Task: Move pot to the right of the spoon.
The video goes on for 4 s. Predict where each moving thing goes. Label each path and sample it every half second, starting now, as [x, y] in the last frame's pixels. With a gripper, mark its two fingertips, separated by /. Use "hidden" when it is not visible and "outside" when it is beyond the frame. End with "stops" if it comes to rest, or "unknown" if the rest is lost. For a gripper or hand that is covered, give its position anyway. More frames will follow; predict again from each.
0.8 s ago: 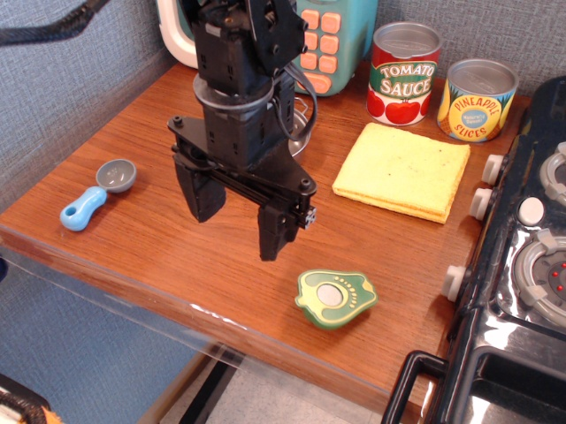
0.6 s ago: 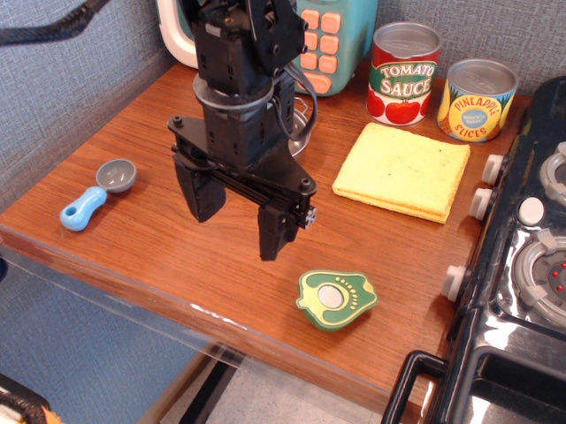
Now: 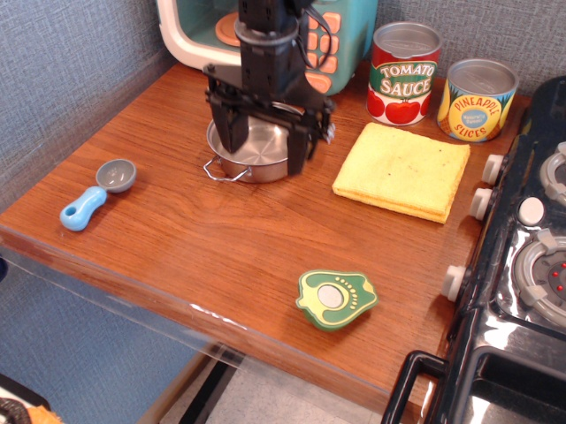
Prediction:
small steel pot: [258, 142] [258, 142] [258, 144] [251, 146] [234, 129] [204, 170] [181, 232] [175, 237] [169, 241]
black robot gripper: [233, 149]/[295, 172] [246, 128]/[300, 145] [260, 156]/[304, 169] [275, 167]/[299, 176] [276, 145]/[287, 151] [250, 188]/[261, 194] [225, 248]/[242, 258] [214, 235]/[244, 252] [203, 222]/[245, 246]

